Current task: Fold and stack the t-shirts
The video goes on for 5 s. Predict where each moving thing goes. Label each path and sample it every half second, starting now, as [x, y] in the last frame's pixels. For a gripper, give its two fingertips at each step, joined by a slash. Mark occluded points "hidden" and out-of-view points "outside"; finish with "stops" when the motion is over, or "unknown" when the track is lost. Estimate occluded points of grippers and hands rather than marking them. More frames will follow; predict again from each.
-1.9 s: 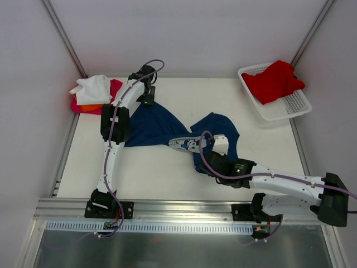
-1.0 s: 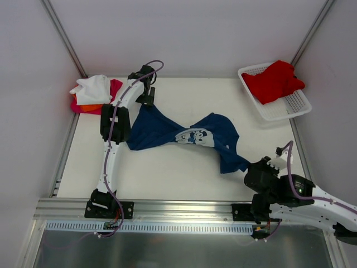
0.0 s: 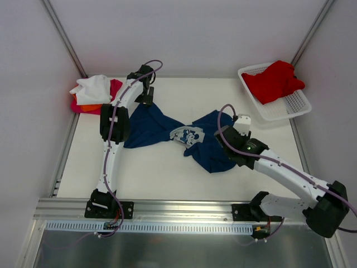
navy blue t-shirt with cartoon print: [183, 136] [183, 136] [181, 137] [180, 136] [180, 132] [180, 132] [180, 132] [180, 132] [181, 132] [183, 132] [184, 129]
robot's left gripper: [127, 104]/[144, 108] [127, 105]/[144, 108] [122, 118]/[140, 120] [122, 117]/[141, 118] [121, 139]/[141, 140] [119, 145]/[135, 144] [122, 144]/[135, 145] [130, 147]/[132, 147] [127, 145]/[134, 146] [131, 143]/[132, 143] [130, 111]/[130, 111]
robot's right gripper: [230, 144]/[240, 145] [217, 136]/[225, 136] [209, 137]/[217, 138] [205, 129]/[212, 129] [206, 125]/[213, 126] [206, 125]/[213, 125] [207, 125]/[213, 125] [209, 127]/[215, 128] stops

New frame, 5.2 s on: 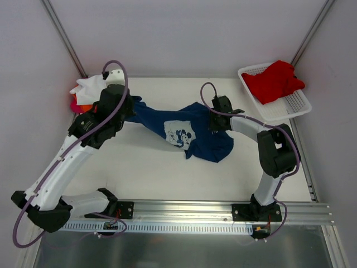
navy blue t-shirt with cartoon print: [184, 128] [146, 142] [150, 148] stops
robot's left gripper: [126, 102]/[127, 102] [118, 93]/[119, 93] [111, 102]/[137, 101] [113, 111]/[138, 109] [116, 115]/[140, 114] [113, 117]/[137, 115] [112, 117]/[137, 115] [112, 118]/[136, 116] [112, 118]/[136, 116] [111, 120]/[136, 118] [110, 120]/[134, 118]
robot's right gripper: [210, 128]/[215, 128] [210, 128]/[215, 128] [209, 129]/[214, 129] [184, 122]/[189, 121] [164, 125]/[168, 124] [161, 117]/[164, 120] [173, 109]/[174, 114] [177, 121]/[180, 125] [173, 125]/[177, 127] [161, 128]/[165, 129] [162, 126]/[162, 126]

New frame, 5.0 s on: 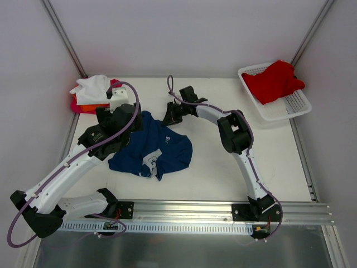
navy blue t-shirt with cartoon print: [150, 148] [165, 138] [173, 133] [176, 132] [177, 131] [177, 131] [177, 131] [177, 131] [177, 132] [178, 134] [181, 129]
robot's left gripper: [110, 120]/[134, 118] [109, 121]/[134, 119] [116, 122]/[140, 121] [160, 111]/[179, 113] [169, 104]/[186, 105] [179, 105]/[190, 105] [178, 103]/[190, 102] [181, 105]/[191, 104] [185, 107]/[186, 106] [162, 110]/[163, 110] [136, 108]/[137, 108]
robot's right gripper: [162, 126]/[162, 126] [176, 125]/[176, 125] [198, 114]/[198, 114] [199, 117]/[199, 117] [198, 116]/[198, 116] [198, 116]/[198, 116] [198, 116]/[198, 116] [198, 116]/[198, 116] [198, 116]/[198, 116] [202, 119]/[202, 119] [215, 117]/[215, 117]

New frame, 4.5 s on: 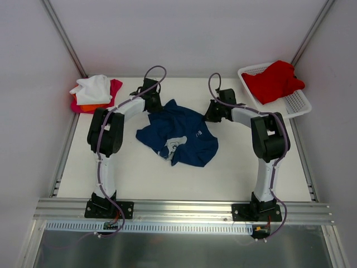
navy blue t-shirt with cartoon print: [178, 134] [181, 128] [184, 123] stops
robot's left gripper: [160, 110]/[160, 110] [135, 109]/[136, 108] [117, 110]/[117, 110] [110, 110]/[110, 110] [113, 110]/[115, 109] [112, 110]/[127, 103] [141, 106]/[156, 102] [163, 123]/[172, 122] [168, 128]/[176, 128] [167, 131]/[175, 130] [168, 125]/[174, 125]
robot's right gripper: [203, 119]/[203, 119] [216, 117]/[216, 117] [231, 114]/[231, 114] [239, 115]/[239, 115] [238, 115]/[238, 115] [232, 113]/[236, 116] [231, 110]/[236, 112] [230, 107]/[235, 109] [229, 108]/[234, 110] stops

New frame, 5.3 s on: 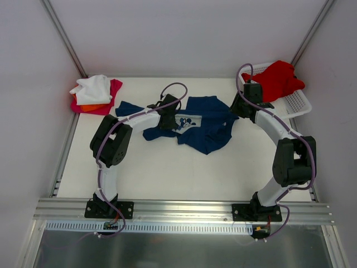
navy blue t-shirt with cartoon print: [183, 123] [182, 123] [178, 126] [175, 130] [173, 133] stops
robot's left gripper: [168, 127]/[172, 127] [160, 130]/[160, 130] [132, 138]/[133, 138] [122, 167]/[123, 167] [110, 174]/[130, 166] [114, 164]/[134, 156] [123, 152]/[143, 148] [126, 149]/[146, 145] stops
robot's right gripper: [229, 110]/[234, 112] [229, 111]/[234, 113] [228, 111]/[232, 113] [226, 111]/[230, 112] [225, 111]/[229, 113] [204, 120]/[209, 120] [202, 129]/[207, 129] stops

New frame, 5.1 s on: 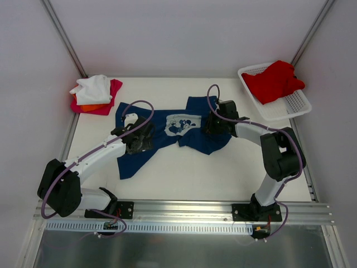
navy blue t-shirt with cartoon print: [173, 133] [173, 133] [173, 133] [174, 134] [176, 137] [177, 141] stops
robot's left gripper: [125, 151]/[145, 146] [125, 152]/[145, 148] [126, 152]/[146, 148] [127, 152]/[147, 148] [127, 153]/[147, 148] [127, 153]/[147, 148] [132, 146]/[151, 142] [133, 137]/[151, 132] [134, 130]/[151, 125] [131, 130]/[148, 125] [130, 129]/[148, 124]
robot's right gripper: [202, 131]/[204, 131] [202, 133]/[202, 133] [201, 129]/[201, 129] [205, 143]/[205, 143] [212, 157]/[212, 157] [214, 164]/[222, 159] [200, 153]/[209, 149] [192, 130]/[200, 129] [191, 126]/[199, 126] [202, 119]/[212, 118] [207, 120]/[217, 116]

